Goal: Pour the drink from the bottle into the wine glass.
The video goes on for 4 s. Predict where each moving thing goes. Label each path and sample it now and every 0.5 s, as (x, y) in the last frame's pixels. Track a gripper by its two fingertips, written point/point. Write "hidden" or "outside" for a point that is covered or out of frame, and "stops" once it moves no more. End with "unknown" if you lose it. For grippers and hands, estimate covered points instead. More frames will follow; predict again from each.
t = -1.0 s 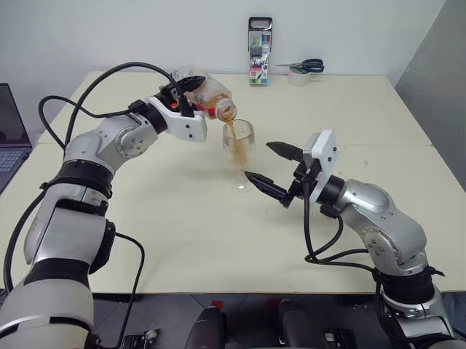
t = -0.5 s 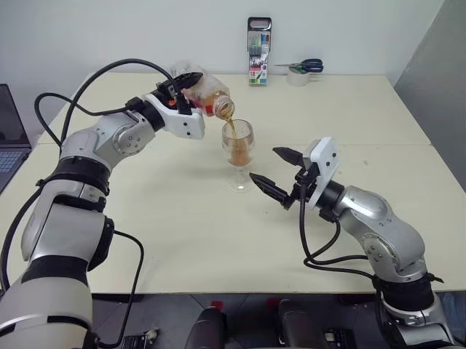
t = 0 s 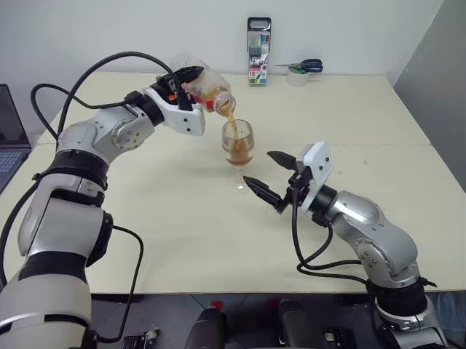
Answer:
clear plastic bottle with red label: (200, 82) (201, 81) (202, 81) (202, 85) (191, 87) (151, 151) (150, 153) stops
left gripper: (204, 68)/(196, 98) (206, 67)/(197, 97) (206, 67)/(197, 97) (205, 69)/(197, 98) (203, 93)/(177, 79) (164, 153)/(135, 151) (162, 168)/(129, 165) (160, 183)/(123, 180) (159, 192)/(119, 189)
right gripper: (267, 153)/(242, 176) (272, 147)/(247, 170) (279, 145)/(255, 171) (280, 144)/(256, 171) (271, 151)/(248, 180) (254, 161)/(237, 195) (268, 168)/(247, 196) (281, 176)/(258, 198) (289, 180)/(264, 198)

